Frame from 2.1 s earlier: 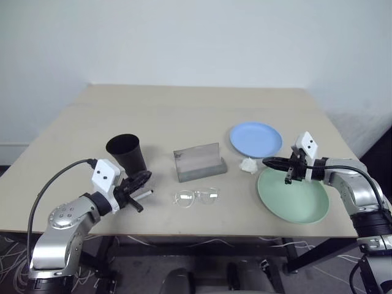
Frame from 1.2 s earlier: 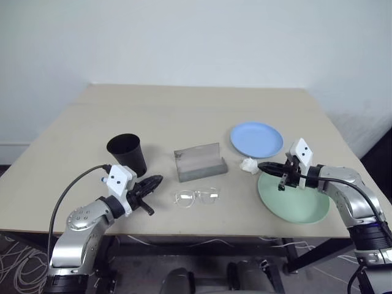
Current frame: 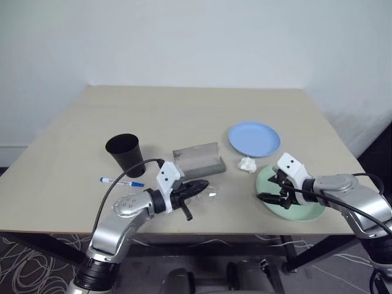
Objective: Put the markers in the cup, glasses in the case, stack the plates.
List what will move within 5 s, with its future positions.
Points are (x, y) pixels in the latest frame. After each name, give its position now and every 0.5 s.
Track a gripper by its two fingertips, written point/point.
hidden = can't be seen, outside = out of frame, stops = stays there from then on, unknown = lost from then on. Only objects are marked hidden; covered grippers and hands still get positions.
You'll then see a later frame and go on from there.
green plate: (293, 195) (293, 193) (291, 183) (290, 166) (275, 155) (260, 143) (248, 134) stops
blue plate: (256, 140) (256, 140) (254, 139) (248, 136) stops
left gripper: (208, 181)/(209, 183) (209, 178)/(210, 181) (210, 178)/(212, 180) (210, 178)/(212, 180) (209, 175)/(211, 177) (208, 172)/(210, 175) (206, 170)/(207, 172) (198, 163)/(199, 166) (196, 165)/(198, 167) (197, 168)/(198, 171) (196, 168)/(197, 171)
right gripper: (268, 179)/(257, 196) (261, 182)/(250, 197) (257, 180)/(254, 187) (261, 171)/(259, 177) (254, 159)/(252, 165) (247, 147)/(245, 152) (243, 135)/(240, 142) (248, 143)/(240, 159) (249, 155)/(241, 171) (248, 150)/(242, 161) (245, 135)/(241, 142)

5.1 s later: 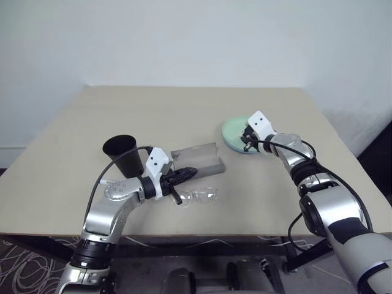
crumpled white tissue: hidden (247, 133) (251, 138) stops
clear eyeglasses: (196, 197) (196, 197) (196, 197) (196, 197) (196, 197) (196, 197) (196, 196) (197, 194) (197, 177) (197, 155) (197, 159)
left gripper: (196, 168)/(197, 171) (193, 174)/(194, 177) (189, 181)/(188, 184) (184, 188)/(183, 194) (188, 187)/(187, 199) (194, 185)/(193, 198) (197, 186)/(197, 196) (198, 189)/(199, 194) (200, 175)/(200, 178) (200, 154)/(201, 157) (199, 159)/(199, 162)
right gripper: (244, 132)/(241, 138) (243, 134)/(238, 145) (241, 144)/(235, 159) (238, 153)/(230, 169) (235, 157)/(226, 173) (231, 159)/(221, 175) (229, 163)/(220, 179) (230, 166)/(222, 182) (230, 165)/(222, 183) (230, 163)/(222, 180) (230, 162)/(222, 179)

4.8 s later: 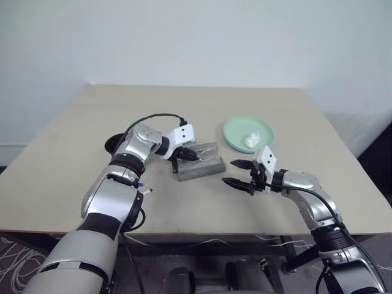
clear eyeglasses: (197, 156) (198, 164) (199, 171) (200, 174) (200, 174) (200, 175) hidden hidden hidden hidden hidden
grey glasses case: (199, 163) (200, 167) (201, 171) (200, 172) (201, 172) (201, 173) (203, 179) stops
left gripper: (198, 157)/(199, 159) (200, 163)/(200, 166) (201, 169)/(202, 172) (201, 165)/(202, 171) (199, 162)/(199, 168) (198, 159)/(197, 165) (202, 169)/(201, 172) (187, 176)/(187, 179) (162, 186)/(163, 193) (144, 191)/(147, 204) (135, 190)/(139, 209)

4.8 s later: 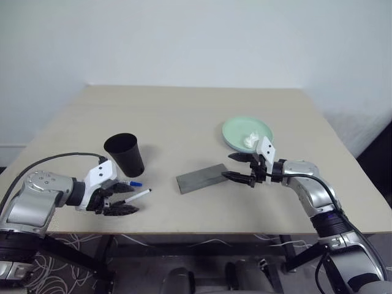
black-capped marker: (132, 200) (133, 198) (135, 196) (136, 196) (141, 198) (143, 185) (139, 155) (136, 125) (129, 116) (124, 119) hidden
left gripper: (135, 190)/(139, 209) (136, 190)/(140, 209) (136, 191)/(141, 209) (137, 193)/(140, 203) (143, 196)/(145, 199) (144, 183)/(146, 186) (139, 152)/(143, 155) (135, 121)/(140, 124) (128, 112)/(134, 115) (121, 115)/(133, 120) (121, 119)/(138, 132)

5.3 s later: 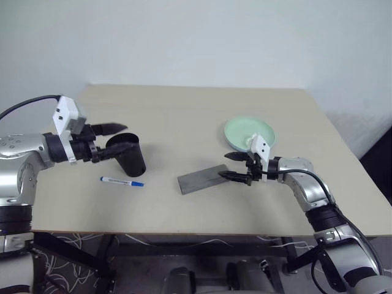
left gripper: (127, 127)/(137, 146) (136, 157)/(138, 174) (136, 174)/(137, 191) (136, 180)/(134, 196) (137, 188)/(137, 193) (141, 191)/(139, 197) (138, 188)/(133, 200) (121, 188)/(117, 200) (127, 181)/(124, 192) (129, 182)/(128, 192) (132, 183)/(131, 191)

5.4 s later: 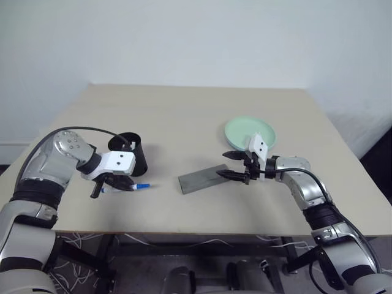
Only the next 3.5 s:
blue-capped marker: (126, 188) (171, 132) (130, 100) (130, 120) (129, 127) hidden (132, 153) (132, 153)
left gripper: (134, 184)/(134, 190) (175, 126)/(177, 130) (129, 92)/(135, 96) (129, 113)/(135, 116) (127, 120)/(134, 123) (119, 118)/(141, 127) (124, 124)/(146, 132) (138, 143)/(157, 153)
right gripper: (222, 154)/(216, 171) (223, 155)/(217, 173) (222, 157)/(217, 175) (222, 157)/(217, 175) (222, 149)/(216, 165) (222, 149)/(216, 165) (227, 146)/(222, 162) (236, 134)/(232, 151)

